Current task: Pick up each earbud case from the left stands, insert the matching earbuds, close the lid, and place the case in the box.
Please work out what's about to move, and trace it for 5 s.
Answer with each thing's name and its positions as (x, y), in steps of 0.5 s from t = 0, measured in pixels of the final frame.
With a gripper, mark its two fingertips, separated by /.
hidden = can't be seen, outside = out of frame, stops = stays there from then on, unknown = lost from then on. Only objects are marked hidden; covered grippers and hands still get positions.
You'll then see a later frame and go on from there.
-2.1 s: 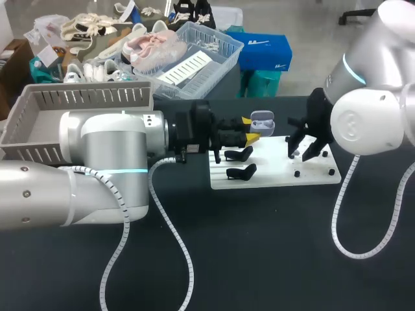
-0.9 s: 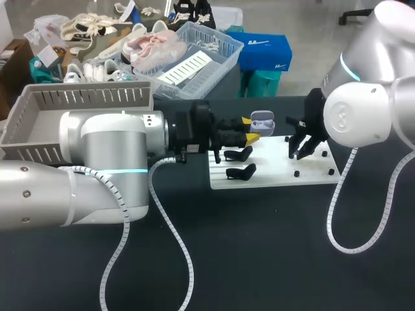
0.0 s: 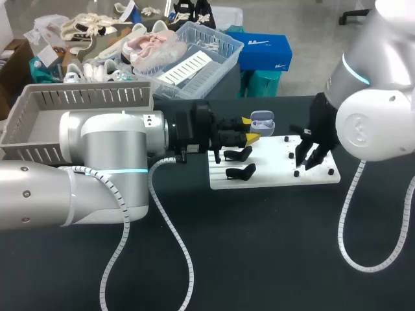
lavender earbud: (303, 163) (298, 170) hidden hidden hidden (258, 121) (260, 121) (257, 122) stops
robot's right gripper: (300, 166)/(306, 167) (294, 172)/(300, 173) (279, 159)/(286, 159) (270, 133)/(277, 132) (261, 119)/(267, 117) (263, 120)/(268, 118) (263, 122)/(269, 120) (259, 122)/(264, 119) stops

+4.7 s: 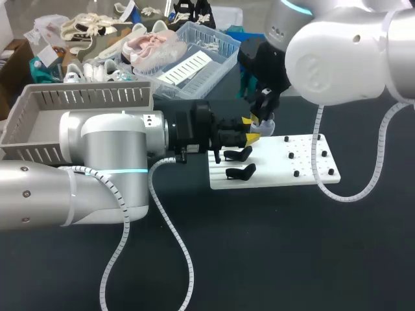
robot's right gripper: (259, 121)/(263, 118) (259, 122)/(263, 119) (258, 123)/(263, 120) (258, 125)/(263, 122) (256, 126)/(263, 122) (255, 126)/(263, 121) (256, 124)/(265, 119) (263, 119)/(272, 114) (260, 131)/(269, 126) (256, 137)/(266, 132) (255, 134)/(265, 129)

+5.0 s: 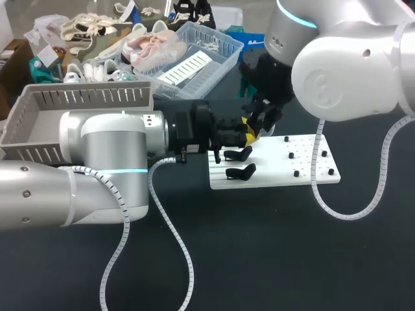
lavender earbud case: (262, 124) (262, 124) (262, 124) (262, 124) (262, 124) (262, 124) (263, 124) (263, 126) (263, 127) (233, 113) (193, 106)
robot's left gripper: (257, 127)/(259, 136) (257, 127)/(259, 136) (257, 127)/(259, 136) (257, 127)/(259, 136) (257, 127)/(259, 136) (257, 127)/(259, 136) (257, 127)/(259, 136) (257, 127)/(259, 136) (256, 127)/(259, 136) (228, 112)/(230, 121) (187, 105)/(190, 114)
robot's right gripper: (255, 134)/(265, 129) (258, 131)/(268, 126) (257, 129)/(267, 124) (263, 110)/(273, 105) (260, 102)/(270, 98) (259, 106)/(270, 102) (263, 110)/(273, 106) (263, 113)/(273, 109) (266, 109)/(278, 105) (275, 108)/(287, 104) (284, 110)/(294, 104)

